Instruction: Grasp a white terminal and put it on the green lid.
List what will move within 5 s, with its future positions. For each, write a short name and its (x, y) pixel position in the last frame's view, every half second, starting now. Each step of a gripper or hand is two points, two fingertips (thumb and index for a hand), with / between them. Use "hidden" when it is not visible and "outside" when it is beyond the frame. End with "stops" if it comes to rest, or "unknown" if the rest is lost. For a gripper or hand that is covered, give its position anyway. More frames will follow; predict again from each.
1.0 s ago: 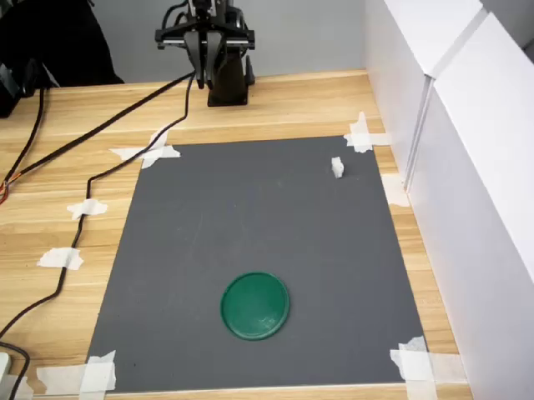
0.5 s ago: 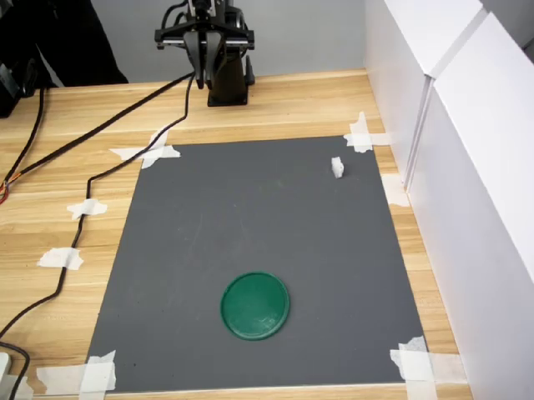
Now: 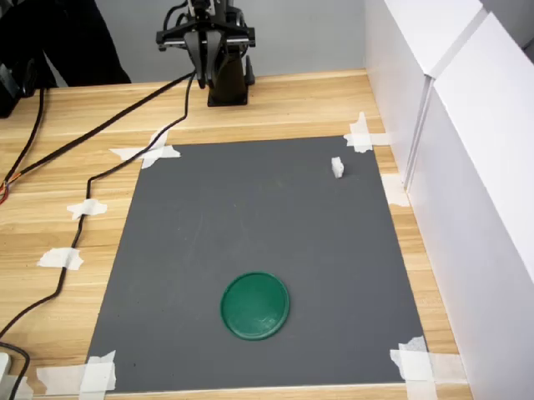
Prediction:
human hand: outside outside outside outside outside outside (26, 65)/(33, 84) (34, 82)/(43, 103) (39, 91)/(49, 115) (42, 94)/(43, 121) (42, 98)/(40, 120)
gripper: (211, 86)/(205, 86) (212, 86)/(206, 87) (213, 89)/(207, 90) (210, 78)/(204, 78) (234, 97)/(218, 102) (276, 112)/(239, 122) (344, 127)/(309, 141) (354, 150)/(319, 162) (354, 161)/(320, 173) (349, 165)/(325, 173) (340, 169)/(333, 171)

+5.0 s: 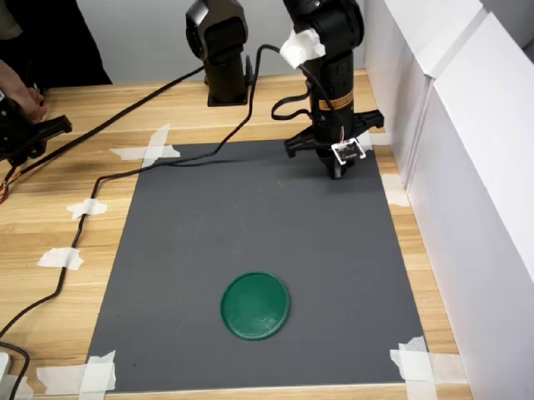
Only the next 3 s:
white terminal: (337, 168) (285, 216) (242, 262) (246, 283) (249, 291) stops
gripper: (340, 169)/(333, 171) (318, 204)/(310, 207) (248, 268)/(239, 270) (251, 281)/(242, 284) (267, 288)/(234, 301) (234, 217)/(209, 222) (203, 49)/(203, 49)

